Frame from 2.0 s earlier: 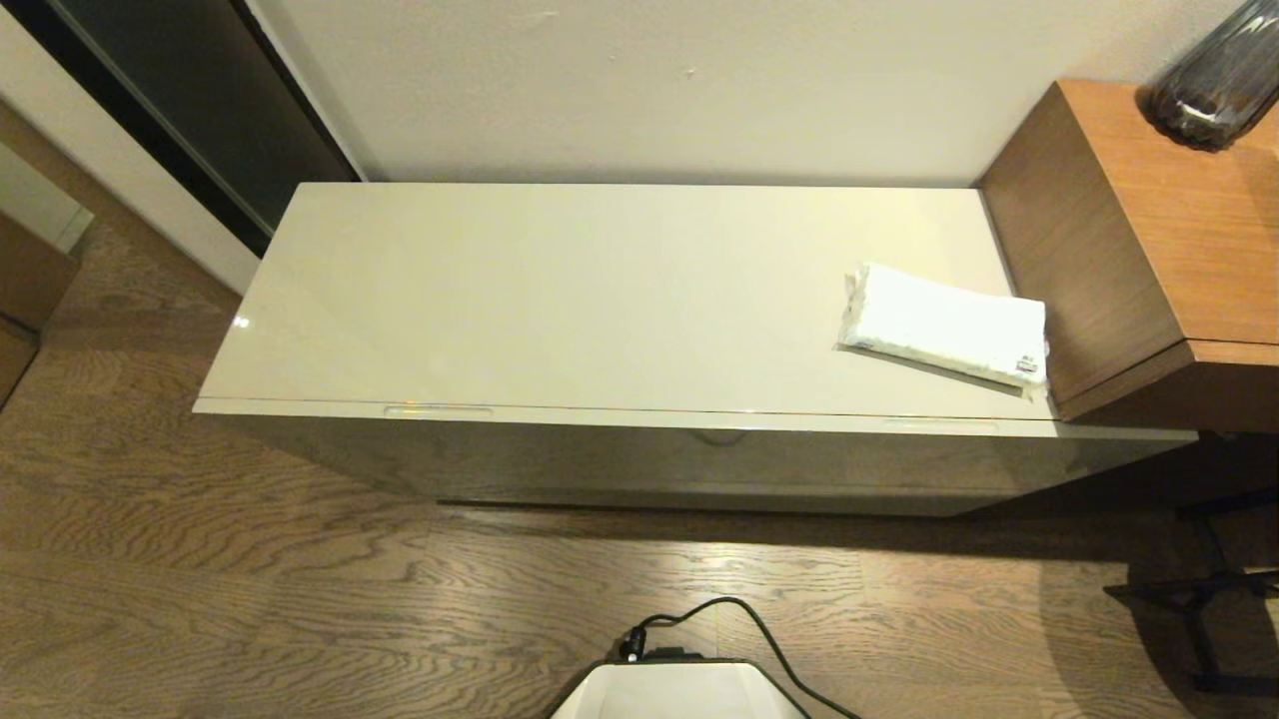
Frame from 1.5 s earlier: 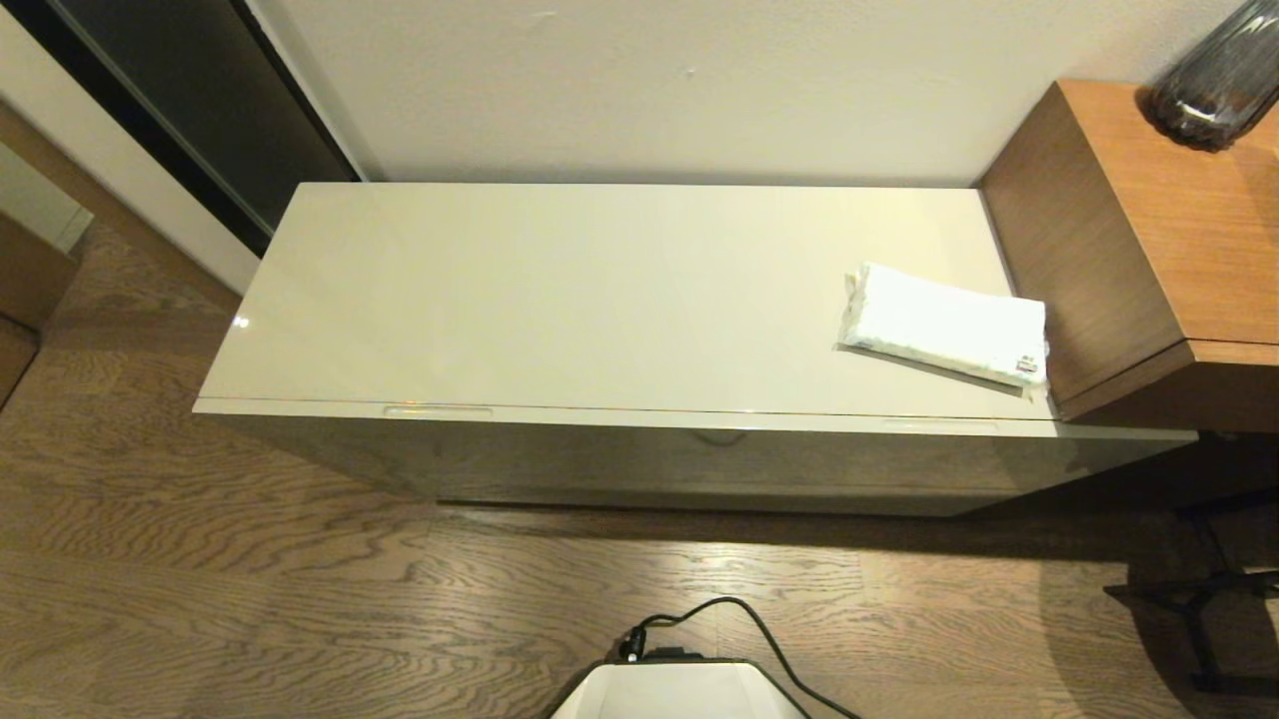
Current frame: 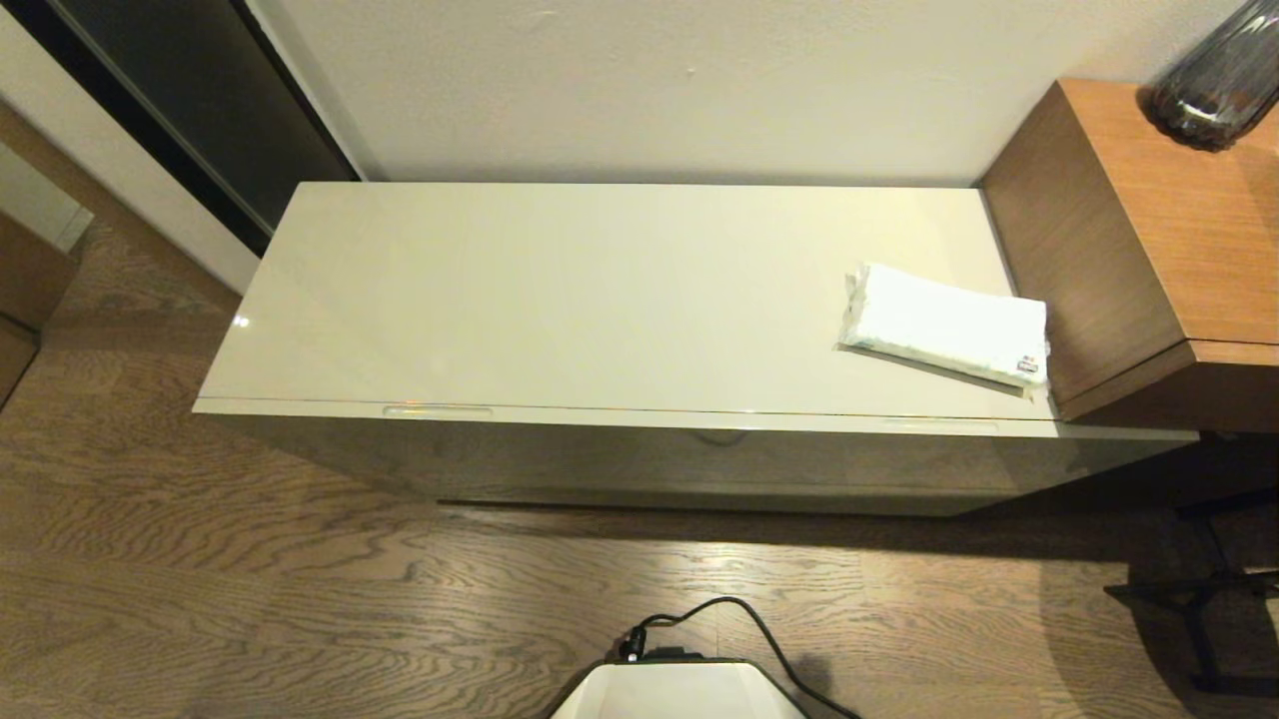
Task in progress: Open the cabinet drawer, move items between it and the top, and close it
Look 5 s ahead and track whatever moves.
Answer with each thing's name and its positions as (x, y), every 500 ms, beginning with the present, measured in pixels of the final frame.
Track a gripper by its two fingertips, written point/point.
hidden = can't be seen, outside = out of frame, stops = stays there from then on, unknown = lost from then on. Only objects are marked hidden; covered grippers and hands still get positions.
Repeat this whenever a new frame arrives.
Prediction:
glossy cream cabinet drawer: (690, 447) (690, 447) (690, 447) (690, 447) (690, 447) (690, 481) (690, 514) (690, 546) (690, 556) (690, 565) (690, 571)
right gripper: outside (1061, 453)/(1062, 443) (947, 401)/(949, 393) (927, 420)/(929, 412) (919, 423)/(921, 415) (938, 457)/(939, 449) (956, 490)/(957, 482) (972, 518)/(973, 509) (960, 468)/(963, 445) (947, 418)/(953, 380) (929, 389)/(943, 312)

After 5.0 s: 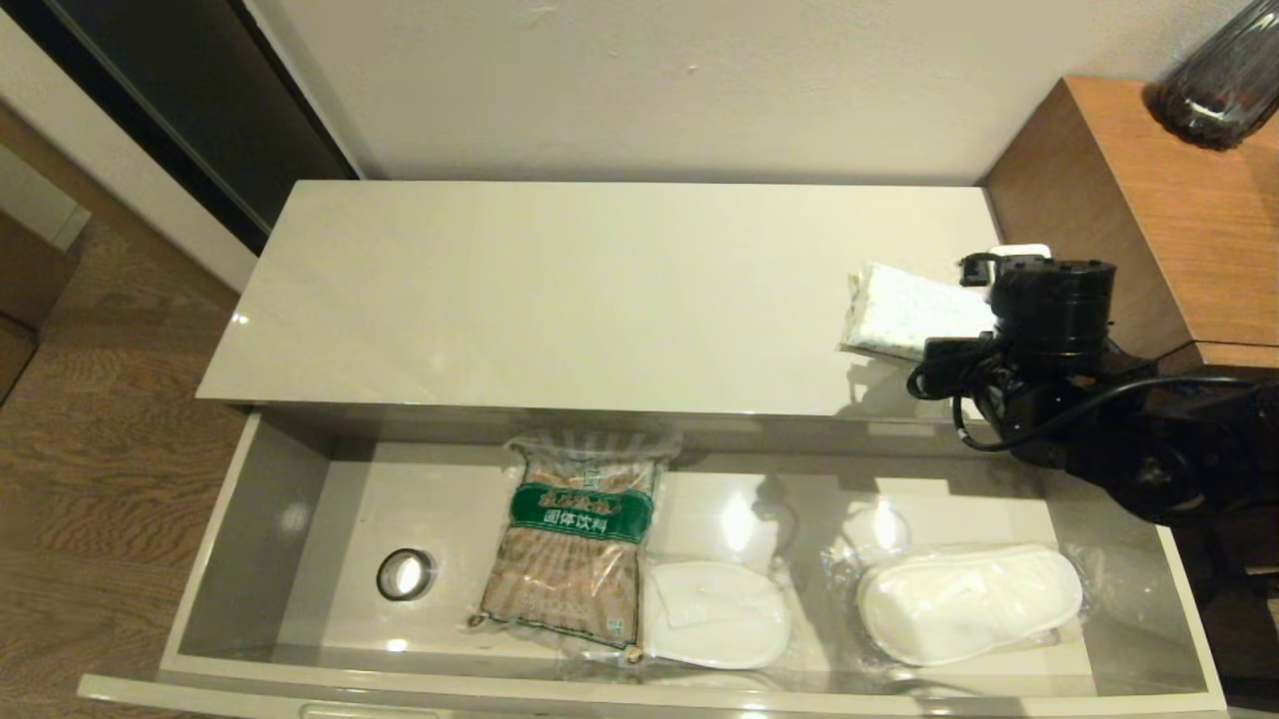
white tissue pack: (945, 328) (945, 327) (943, 320) (944, 311) (947, 306) (953, 305) (959, 332) (963, 375) (962, 449) (933, 486) (886, 515)
right gripper: (929, 389)/(943, 312) (923, 390)/(947, 307) (919, 373)/(951, 302) (923, 355)/(954, 306) (933, 345)/(953, 313) (940, 341)/(958, 314) (946, 358)/(962, 335) (950, 391)/(966, 371) (952, 457)/(967, 437) (926, 495)/(940, 477) (912, 523)/(939, 521)

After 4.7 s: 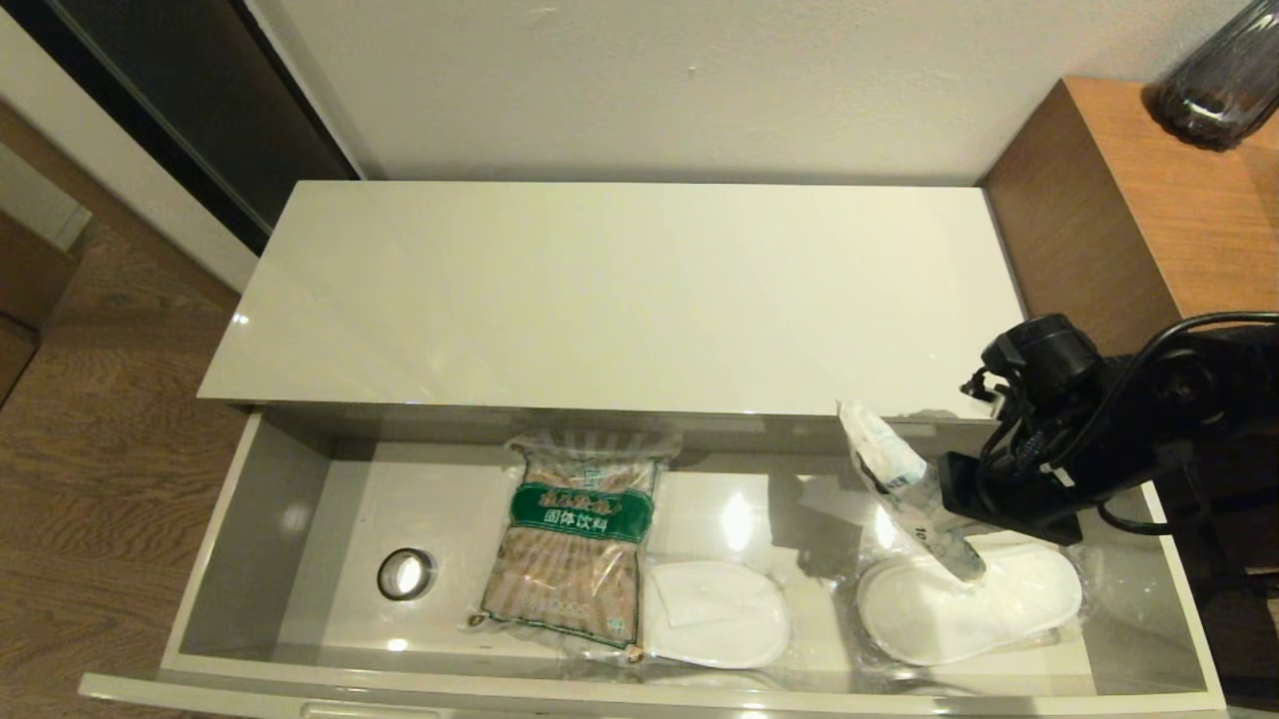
white tissue pack: (911, 491) (865, 536) (836, 554) (823, 559) (823, 559) (823, 559) (823, 559) (823, 559) (823, 559) (822, 544) (817, 496)
glossy cream cabinet drawer: (690, 571) (690, 571) (690, 571) (690, 571) (690, 571) (690, 571) (690, 571) (690, 571) (690, 571) (690, 560) (690, 528)
right gripper: (905, 503)/(919, 487) (917, 540)/(956, 551) (920, 517)/(974, 539) (1005, 461)/(1048, 480) outside outside outside outside (1001, 687)/(1028, 707) (950, 698)/(985, 706) (930, 636)/(972, 667)

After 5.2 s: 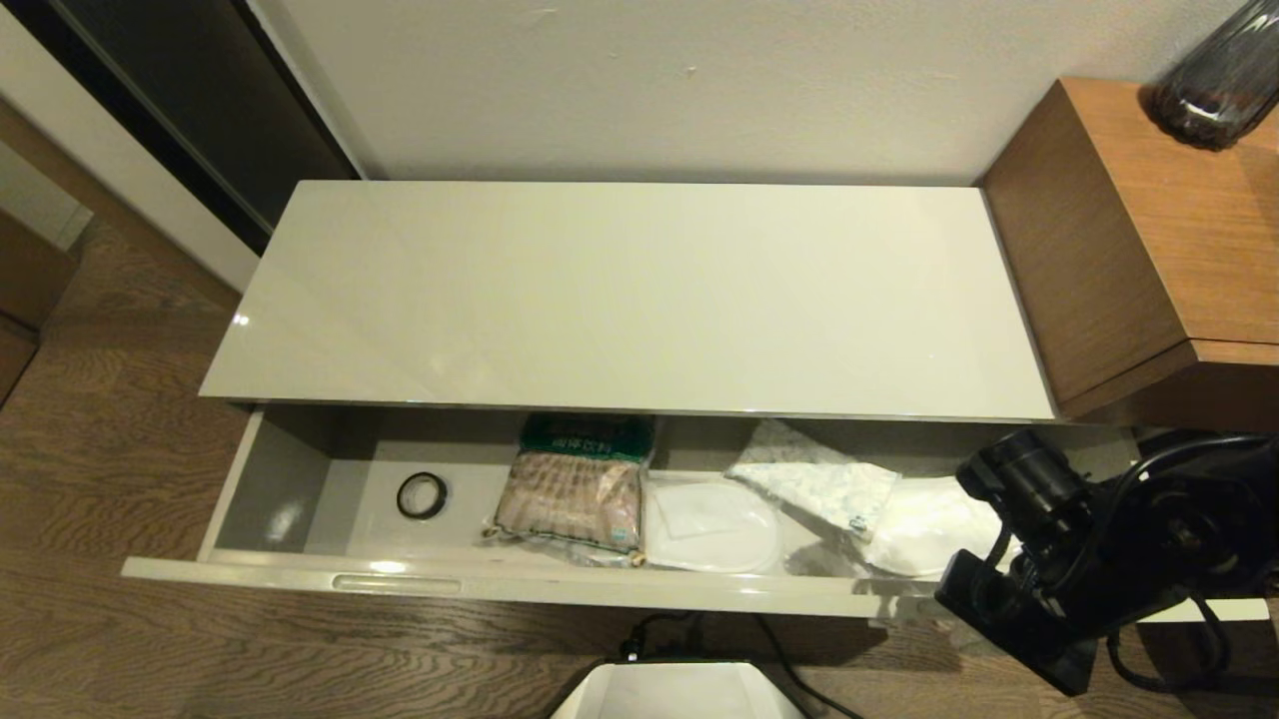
white tissue pack: (815, 477) (805, 426) (801, 407) (801, 407) (801, 407) hidden hidden hidden hidden hidden hidden
glossy cream cabinet drawer: (690, 515) (690, 482) (690, 469) (690, 469) (690, 469) (690, 453) stops
right gripper: (921, 611)/(967, 651) (956, 488)/(1004, 532) (991, 469)/(1041, 507) (995, 480)/(1040, 517) (931, 483)/(969, 515) (931, 433)/(957, 462) (959, 421)/(973, 443) outside outside outside outside

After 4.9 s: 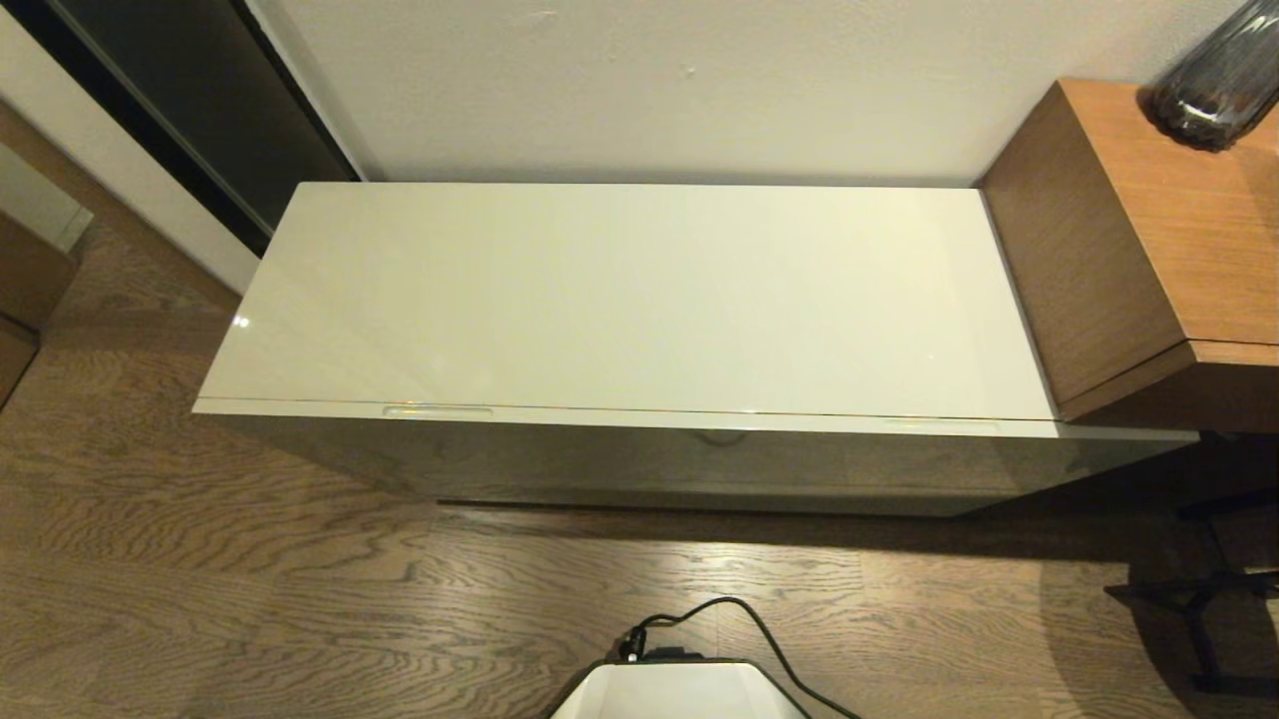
glossy cream cabinet drawer: (690, 447) (690, 447) (690, 447) (690, 447) (690, 447) (690, 447) (690, 447) (690, 447) (690, 449) (690, 460) (690, 493)
left gripper: outside outside outside outside outside (389, 436)/(391, 446) (433, 410)/(433, 420) (450, 406)/(450, 416) (451, 410)/(451, 420) (446, 427)/(446, 437) outside

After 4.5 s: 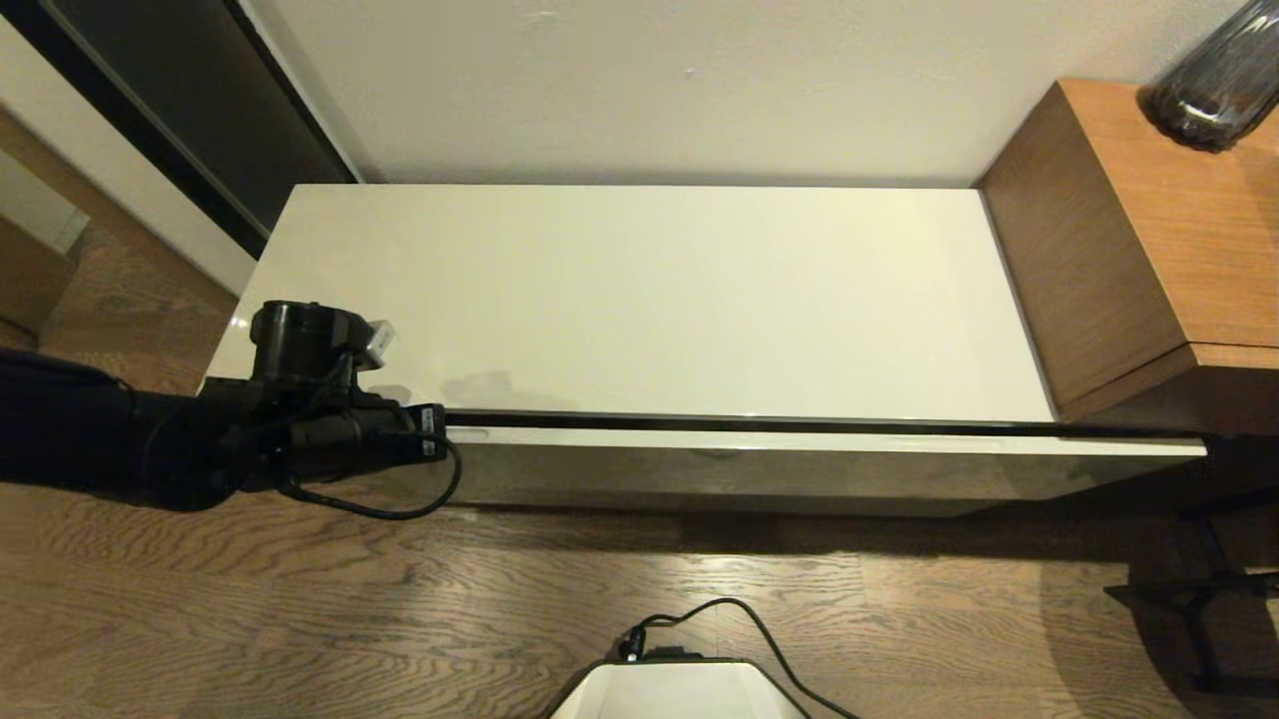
glossy cream cabinet drawer: (690, 457) (690, 491) (690, 525) (690, 551) stops

